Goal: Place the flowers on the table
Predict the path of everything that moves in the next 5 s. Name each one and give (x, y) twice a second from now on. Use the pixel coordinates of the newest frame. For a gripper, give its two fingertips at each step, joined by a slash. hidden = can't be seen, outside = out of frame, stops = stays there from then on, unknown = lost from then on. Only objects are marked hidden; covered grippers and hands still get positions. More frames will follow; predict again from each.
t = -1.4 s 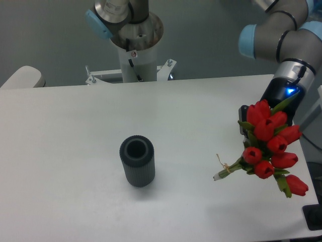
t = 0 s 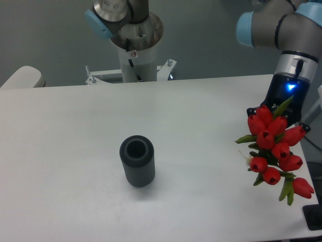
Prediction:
red tulip bouquet: (275, 150) (261, 148) (237, 149) (212, 161) (211, 174) (212, 179) (210, 179) stops
gripper: (270, 159)/(259, 156) (272, 145)/(262, 143) (250, 142)/(241, 139) (219, 154)/(212, 150) (226, 167)/(219, 163) (230, 170)/(218, 163) (243, 177)/(220, 163) (248, 193)/(219, 176) (269, 183)/(235, 167) (285, 175)/(248, 160) (283, 174)/(247, 160)

